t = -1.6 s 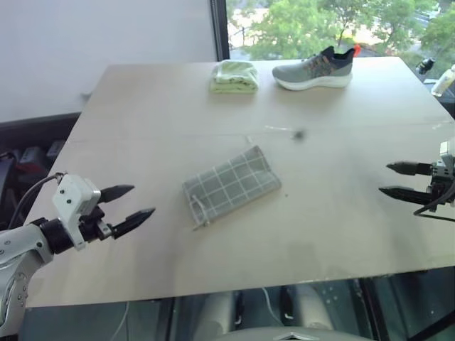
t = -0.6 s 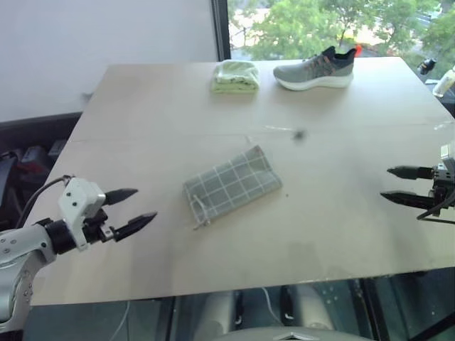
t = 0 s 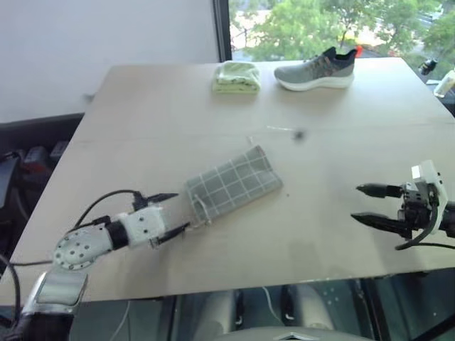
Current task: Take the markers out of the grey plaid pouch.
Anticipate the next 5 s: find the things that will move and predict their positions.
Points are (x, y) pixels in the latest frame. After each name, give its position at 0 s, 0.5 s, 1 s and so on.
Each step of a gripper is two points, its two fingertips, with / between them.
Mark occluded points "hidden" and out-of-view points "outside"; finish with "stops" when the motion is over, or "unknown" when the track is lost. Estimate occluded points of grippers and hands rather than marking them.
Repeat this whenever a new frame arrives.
grey plaid pouch: (232, 184) (242, 180) (251, 176) (260, 175) (263, 175) (262, 173) (264, 172) (265, 171) stops
left gripper: (179, 194)/(191, 223) (197, 191)/(204, 210) (215, 187)/(217, 197) (230, 186)/(229, 189) (235, 186)/(234, 189) (237, 186)/(236, 190) (239, 187)/(238, 190) (240, 186)/(239, 190) (241, 186)/(240, 190) (242, 186)/(241, 190) (244, 185)/(243, 190)
right gripper: (355, 188)/(350, 215) (319, 182)/(310, 209) (283, 177)/(270, 203) (251, 176)/(236, 197) (249, 182)/(238, 193) (255, 175)/(252, 179) (265, 165)/(263, 168) (261, 178)/(259, 182) (257, 185)/(254, 189) (264, 174)/(261, 178) (267, 179)/(265, 183)

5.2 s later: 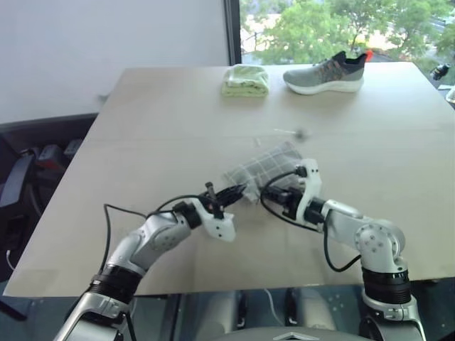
grey plaid pouch: (268, 171) (272, 171) (271, 173) (269, 168) (268, 164) (267, 165) (268, 166) (268, 165) (273, 161) (279, 162) (287, 163)
left gripper: (247, 185)/(245, 188) (247, 185)/(246, 188) (247, 185)/(246, 188) (245, 183)/(243, 187) (242, 180)/(241, 186) (243, 181)/(241, 187) (242, 180)/(241, 186) (243, 180)/(242, 185) (249, 176)/(249, 181) (247, 175)/(247, 180) (242, 175)/(242, 178)
right gripper: (262, 188)/(260, 193) (252, 190)/(251, 194) (256, 186)/(255, 189) (312, 162)/(310, 165) (368, 139)/(365, 141) (326, 162)/(312, 170) (311, 165)/(299, 174) (308, 162)/(303, 166) (313, 150)/(310, 153) (310, 154)/(305, 162) (305, 162)/(298, 176)

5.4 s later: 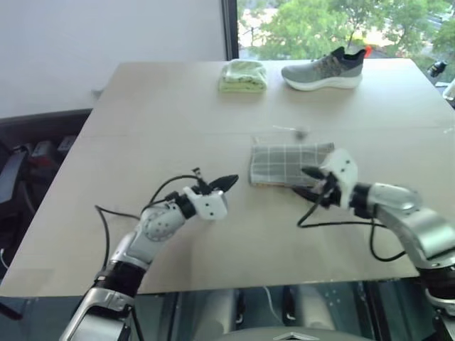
grey plaid pouch: (292, 165) (296, 160) (295, 157) (293, 164) (292, 173) (289, 176) (290, 176) (292, 175) (292, 176) (287, 171) (287, 171)
left gripper: (238, 175)/(238, 178) (242, 175)/(242, 177) (242, 173)/(242, 176) (242, 167)/(245, 177) (251, 165)/(256, 184) (261, 172)/(260, 186) (263, 177)/(260, 183) (265, 177)/(262, 182) (266, 176)/(263, 182) (269, 175)/(266, 181) (271, 178)/(269, 184)
right gripper: (301, 169)/(291, 188) (293, 168)/(289, 180) (292, 169)/(290, 173) (293, 175)/(292, 179) (295, 183)/(294, 187) (295, 182)/(294, 190) (288, 179)/(288, 190) (272, 183)/(270, 188) (265, 180)/(264, 184) (289, 176)/(287, 180) (288, 174)/(286, 179)

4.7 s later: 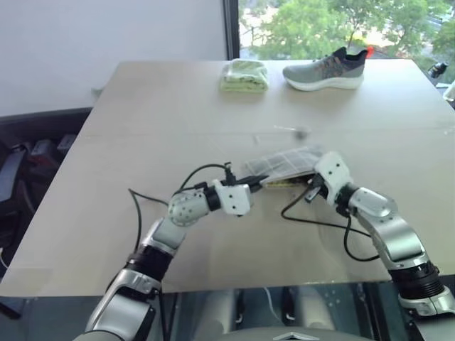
right gripper: (295, 173)/(293, 178) (283, 175)/(281, 181) (275, 175)/(274, 181) (276, 174)/(275, 181) (276, 174)/(275, 181) (273, 175)/(272, 181) (275, 172)/(275, 178) (281, 168)/(281, 174) (285, 167)/(286, 174) (283, 170)/(284, 177) (280, 172)/(282, 180)

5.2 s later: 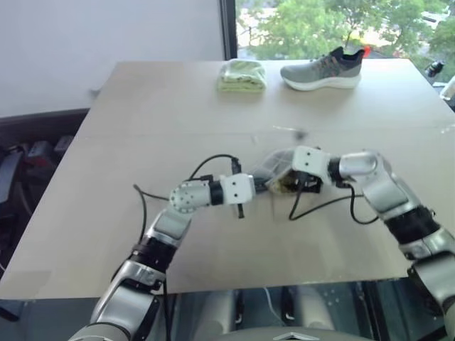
black marker with red cap: hidden hidden hidden hidden hidden hidden hidden hidden hidden (312, 182) (360, 183)
left gripper: (273, 180)/(273, 186) (275, 182)/(275, 188) (275, 183)/(275, 189) (276, 183)/(276, 190) (276, 182)/(276, 189) (276, 182)/(276, 188) (275, 182)/(275, 189) (273, 182)/(273, 189) (272, 181)/(272, 187) (269, 180)/(269, 186) (264, 182)/(264, 188)
right gripper: (279, 173)/(282, 181) (282, 175)/(286, 184) (284, 177)/(291, 190) (286, 178)/(294, 194) (286, 178)/(295, 197) (284, 178)/(292, 197) (283, 178)/(289, 196) (281, 179)/(285, 192) (283, 180)/(284, 185) (307, 182)/(307, 188) (363, 187)/(358, 194)

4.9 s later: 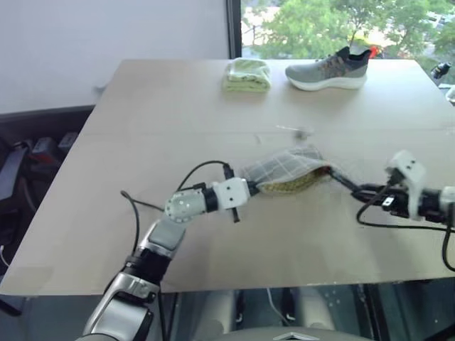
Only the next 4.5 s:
grey plaid pouch: (287, 170) (286, 170) (295, 173) (305, 178) (309, 185) (298, 190) (296, 189) stops
black marker with red cap: (349, 184) (405, 180) (439, 182) (452, 178) (446, 179) stops
left gripper: (264, 182)/(264, 188) (263, 183)/(264, 188) (271, 179)/(271, 184) (281, 185)/(281, 190) (294, 196)/(294, 200) (289, 198)/(289, 201) (281, 198)/(280, 202) (277, 198)/(276, 202) (274, 197)/(274, 200) (272, 195)/(272, 199)
right gripper: (353, 188)/(351, 194) (402, 183)/(383, 193) (302, 175)/(301, 180) (296, 178)/(296, 183) (300, 188)/(301, 194) (290, 190)/(295, 198) (286, 188)/(290, 196) stops

